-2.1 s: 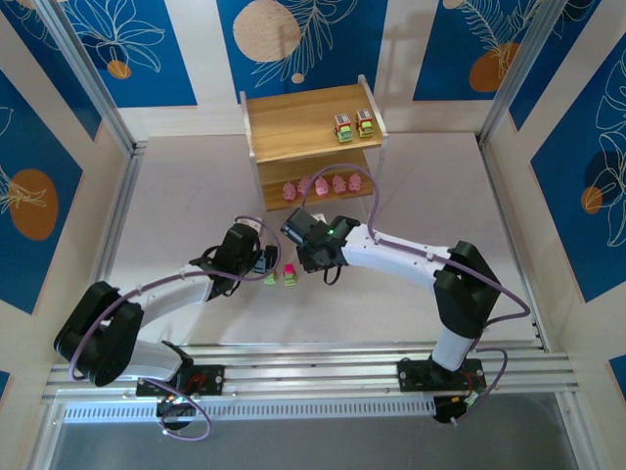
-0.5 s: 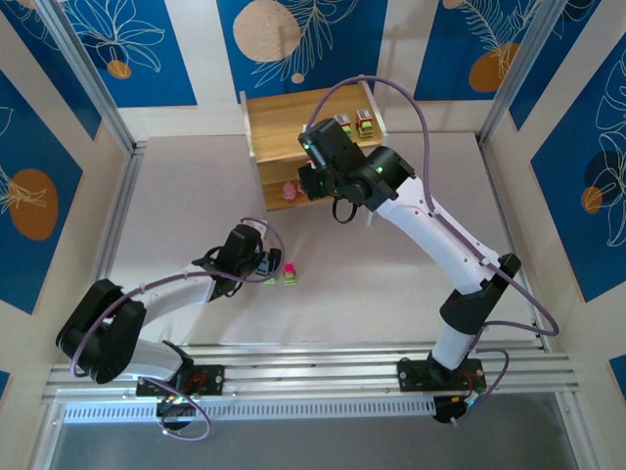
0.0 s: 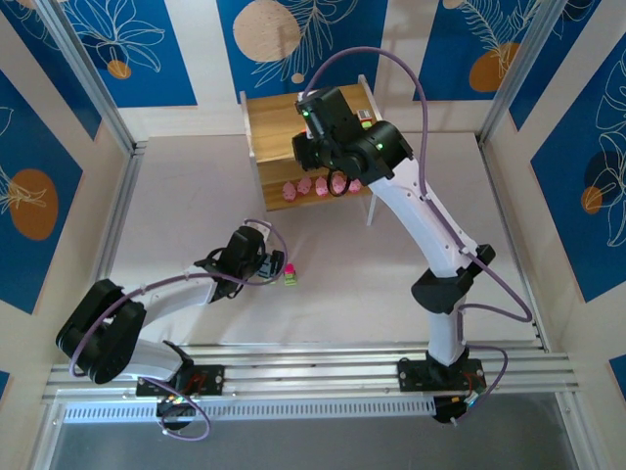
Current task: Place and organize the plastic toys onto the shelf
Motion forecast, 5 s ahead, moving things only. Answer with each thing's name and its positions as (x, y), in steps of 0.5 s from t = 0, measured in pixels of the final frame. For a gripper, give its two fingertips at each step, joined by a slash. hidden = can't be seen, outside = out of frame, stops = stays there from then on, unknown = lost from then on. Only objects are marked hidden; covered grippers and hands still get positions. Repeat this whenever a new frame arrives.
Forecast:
robot's left gripper: (255, 248)/(280, 255) (255, 248)/(280, 255) (255, 247)/(280, 254) (255, 247)/(280, 255) (255, 247)/(280, 254) (254, 247)/(280, 254) (252, 242)/(284, 251) (251, 248)/(285, 259) (241, 263)/(272, 263) (243, 266)/(273, 265) (247, 271)/(273, 271)
robot's right gripper: (303, 146)/(313, 143) (312, 139)/(322, 136) (317, 135)/(328, 132) (315, 134)/(328, 131) (314, 129)/(330, 125) (323, 125)/(340, 120) (344, 175)/(366, 169) (349, 236)/(374, 229) (339, 251)/(360, 245) (337, 255)/(362, 249) (335, 255)/(365, 247)

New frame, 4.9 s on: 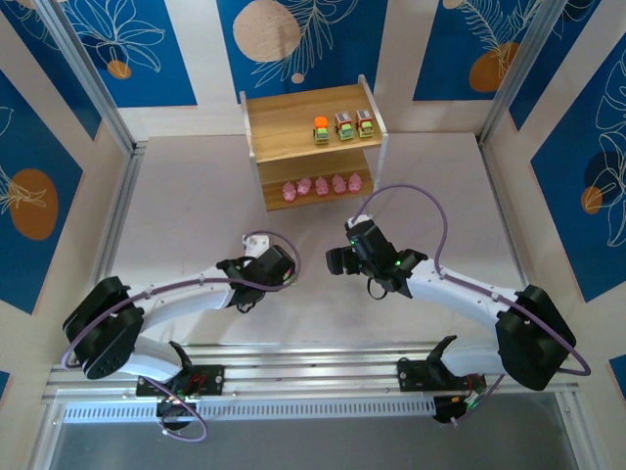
robot's left gripper: (246, 270)/(273, 270) (251, 271)/(275, 271) (255, 272)/(275, 272) (258, 273)/(277, 273) (260, 273)/(276, 273) (260, 274)/(274, 274) (260, 275)/(274, 275) (261, 275)/(272, 276) (263, 270)/(271, 271) (259, 254)/(269, 254) (266, 225)/(275, 225)

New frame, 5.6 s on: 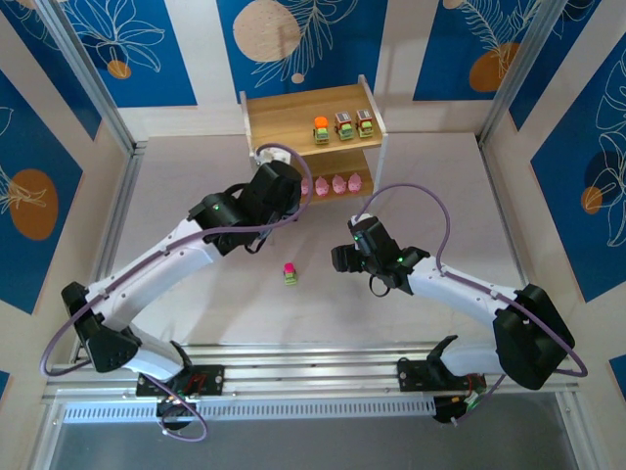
robot's left gripper: (279, 188)/(289, 189) (284, 149)/(294, 150) (285, 138)/(296, 139) (289, 134)/(299, 135) (291, 134)/(302, 135) (291, 135)/(305, 136) (290, 135)/(307, 136) (292, 136)/(309, 137) (281, 153)/(300, 155) (281, 192)/(301, 196) (278, 222)/(301, 225)

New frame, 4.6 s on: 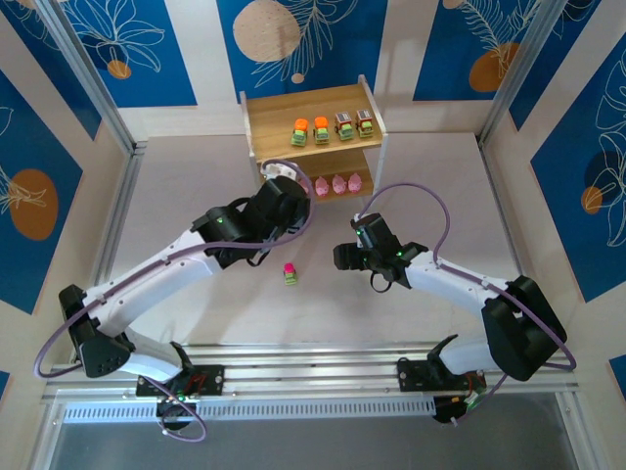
robot's left gripper: (281, 199)/(301, 202) (277, 227)/(300, 229) (274, 243)/(297, 244) (278, 261)/(299, 261) (280, 274)/(299, 273) (282, 278)/(299, 277) (283, 279)/(298, 279) (285, 278)/(299, 277) (286, 277)/(299, 277) (287, 276)/(297, 275) (286, 272)/(295, 272)

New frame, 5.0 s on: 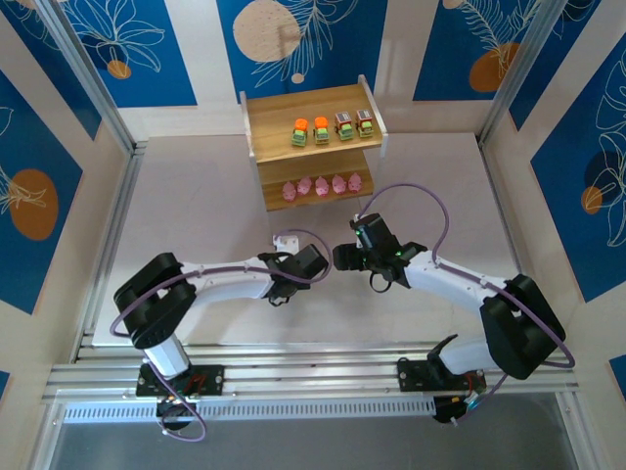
robot's left gripper: (286, 272)/(295, 272) (285, 261)/(294, 261) (285, 239)/(294, 239) (284, 213)/(294, 214) (285, 179)/(297, 180) (267, 148)/(279, 148) (264, 139)/(274, 140) (264, 136)/(274, 136) (266, 134)/(276, 135) (267, 129)/(277, 129) (275, 135)/(285, 136)

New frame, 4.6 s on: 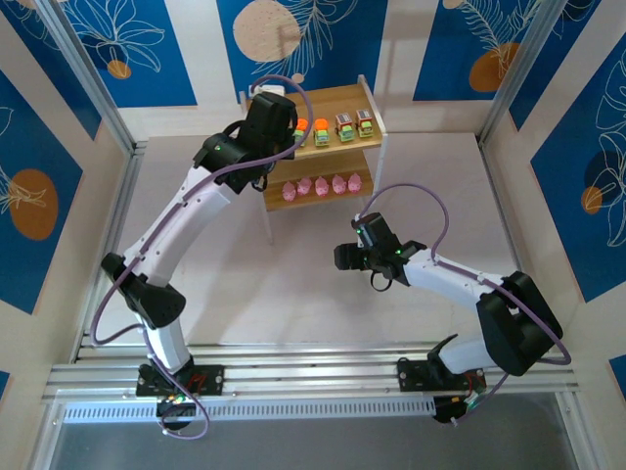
robot's left gripper: (268, 129)/(278, 130) (275, 136)/(285, 137) (273, 136)/(288, 137) (276, 136)/(293, 137) (269, 129)/(288, 131) (233, 157)/(270, 163) (211, 190)/(255, 197) (197, 219)/(238, 221) (197, 230)/(234, 232) (202, 222)/(237, 230) (193, 221)/(228, 226)
robot's right gripper: (341, 255)/(365, 252) (341, 254)/(365, 251) (341, 254)/(365, 251) (341, 254)/(365, 251) (341, 254)/(365, 251) (340, 254)/(366, 251) (339, 250)/(372, 246) (344, 248)/(377, 244) (349, 247)/(382, 244) stops

